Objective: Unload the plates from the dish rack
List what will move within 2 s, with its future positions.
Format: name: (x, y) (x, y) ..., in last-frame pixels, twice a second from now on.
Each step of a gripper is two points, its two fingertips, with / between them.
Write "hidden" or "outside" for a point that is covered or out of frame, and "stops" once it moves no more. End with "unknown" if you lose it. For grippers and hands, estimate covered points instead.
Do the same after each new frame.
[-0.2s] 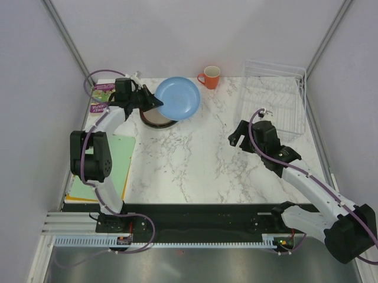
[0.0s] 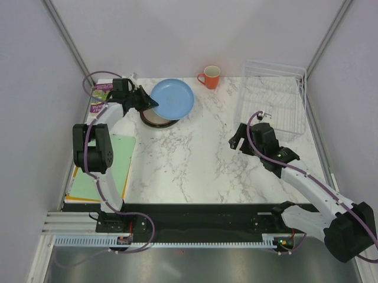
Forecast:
blue plate: (172, 99) (168, 102) (164, 105) stops
robot's left gripper: (157, 105)/(157, 105) (148, 110)/(148, 110) (143, 114)/(153, 107) (137, 119)/(150, 110) (132, 111)/(149, 110)
robot's right gripper: (230, 141)/(246, 146) (230, 145)/(247, 149) (230, 146)/(247, 150) (236, 145)/(255, 149) (253, 136)/(275, 139)

